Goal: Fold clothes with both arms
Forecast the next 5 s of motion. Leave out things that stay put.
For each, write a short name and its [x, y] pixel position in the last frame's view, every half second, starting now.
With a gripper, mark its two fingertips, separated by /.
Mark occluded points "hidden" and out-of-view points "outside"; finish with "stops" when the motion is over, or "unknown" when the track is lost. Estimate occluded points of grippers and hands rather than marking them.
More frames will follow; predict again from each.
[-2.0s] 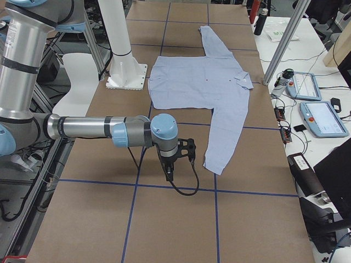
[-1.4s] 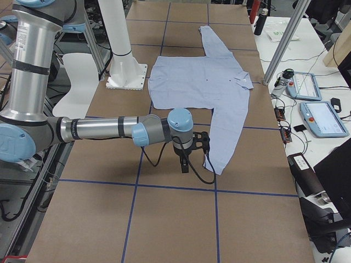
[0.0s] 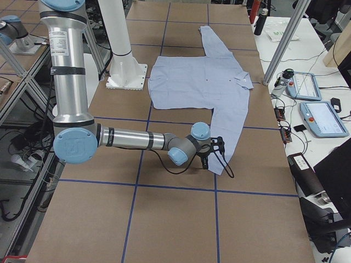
robot's right gripper: [203, 153]/[205, 166] [203, 156]/[205, 167] [203, 158]/[205, 169] [204, 158]/[206, 167] [205, 159]/[208, 168] [205, 162]/[207, 170] [208, 164]/[209, 172] [211, 164]/[210, 173] [212, 163]/[209, 172] [209, 162]/[206, 171] [209, 163]/[206, 171]

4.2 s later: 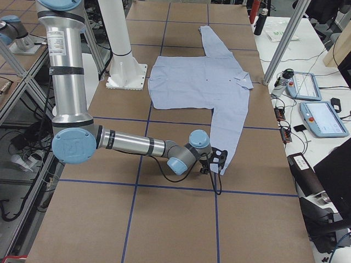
light blue long-sleeved shirt: [206, 91] [206, 91] [206, 91] [206, 91] [206, 91] [206, 91] [206, 89] [205, 85] [203, 82] [202, 80] [202, 79]
robot's right gripper: [211, 162]/[208, 171] [208, 163]/[205, 171] [209, 164]/[206, 171] [209, 164]/[206, 171] [209, 165]/[207, 170] [209, 165]/[209, 165] [215, 147]/[215, 147] [227, 108]/[227, 108] [229, 76]/[229, 76] [227, 50]/[227, 50] [221, 44]/[221, 44]

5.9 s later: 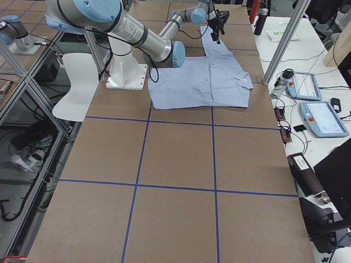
robot's left gripper: outside outside [204, 0]/[200, 4] [205, 10]/[202, 15] [205, 17]/[203, 22] [203, 21]/[201, 25] [201, 24]/[199, 28] [200, 27]/[198, 30] [200, 28]/[199, 31] stops
robot's right gripper: [223, 36]/[219, 45] [221, 49]/[218, 58] [214, 72]/[214, 83] [204, 98]/[206, 111] [198, 112]/[200, 126] stops

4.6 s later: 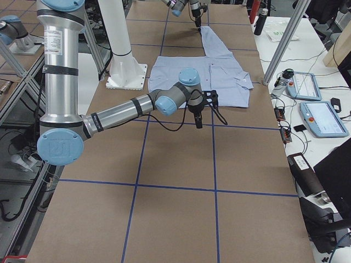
robot's left gripper: [200, 29]/[199, 31] [201, 30]/[201, 30] [206, 28]/[206, 28] [210, 33]/[210, 33] [211, 50]/[211, 50] [216, 64]/[216, 64] [215, 69]/[217, 71] [211, 69]/[216, 74] [205, 61]/[207, 67] [188, 43]/[188, 47] [179, 36]/[178, 40]
robot's right gripper: [199, 113]/[200, 127] [199, 113]/[200, 127] [199, 113]/[200, 127] [199, 113]/[200, 127] [198, 113]/[200, 127] [198, 113]/[200, 127] [198, 113]/[200, 127] [199, 113]/[200, 127] [200, 104]/[200, 118] [187, 92]/[185, 106] [172, 86]/[169, 99]

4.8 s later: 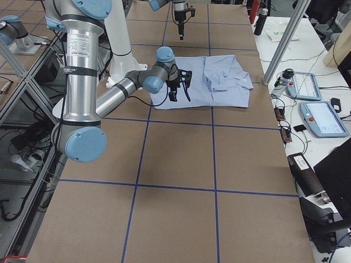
robot's left gripper: [183, 37]/[182, 41] [174, 38]/[172, 42] [165, 47]/[166, 50] [164, 52]/[165, 55] [162, 55]/[163, 58] [161, 56]/[162, 59] [160, 56]/[162, 59] [160, 57]/[160, 60] [160, 58]/[160, 58] stops
robot's right gripper: [179, 88]/[176, 101] [167, 87]/[163, 99] [165, 88]/[161, 100] [165, 88]/[161, 100] [165, 88]/[161, 100] [165, 88]/[161, 100] [165, 88]/[161, 100] [165, 88]/[161, 100] [164, 88]/[161, 100] [162, 90]/[158, 101] [160, 91]/[156, 102]

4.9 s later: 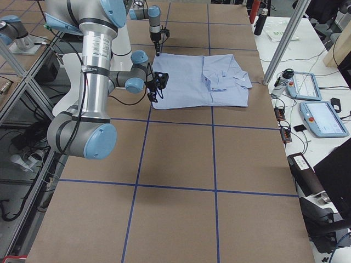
light blue long-sleeved shirt: [199, 81] [199, 81] [199, 81] [199, 81] [199, 81] [199, 81] [199, 81] [198, 79] [192, 77] [186, 76] [189, 79]
robot's left gripper: [158, 56]/[158, 56] [158, 56]/[158, 56] [158, 56]/[158, 56] [158, 56]/[158, 56] [158, 56]/[158, 56] [158, 56]/[158, 56] [158, 56]/[158, 56] [157, 54]/[157, 54] [148, 42]/[148, 42] [142, 33]/[142, 33] [159, 36]/[159, 36]
robot's right gripper: [161, 90]/[157, 102] [158, 96]/[155, 107] [155, 102]/[153, 109] [156, 102]/[154, 109] [157, 105]/[155, 111] [157, 104]/[155, 109] [156, 106]/[156, 107] [156, 100]/[156, 100] [146, 82]/[146, 82] [142, 70]/[142, 70] [167, 88]/[167, 88]

